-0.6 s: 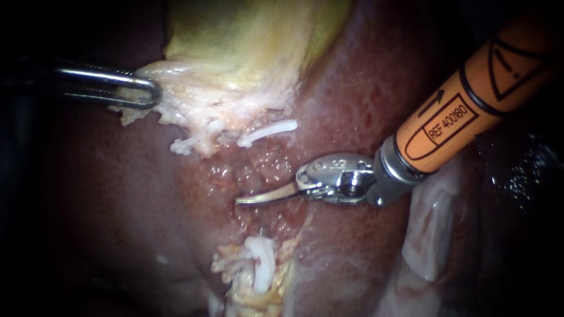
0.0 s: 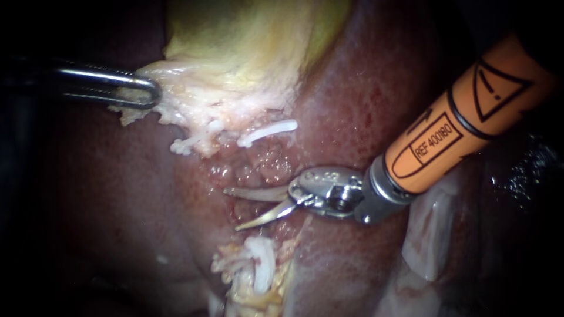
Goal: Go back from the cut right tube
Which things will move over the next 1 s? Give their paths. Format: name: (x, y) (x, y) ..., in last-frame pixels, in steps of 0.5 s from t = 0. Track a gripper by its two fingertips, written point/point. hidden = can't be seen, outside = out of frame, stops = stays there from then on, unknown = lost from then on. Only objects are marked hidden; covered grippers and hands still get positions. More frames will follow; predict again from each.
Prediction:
left gripper (forceps): (159, 90)/(158, 96) (159, 91)/(158, 97) (167, 99)/(164, 105)
right gripper (scissors): (224, 190)/(236, 229) (302, 179)/(305, 225) (346, 159)/(348, 208)

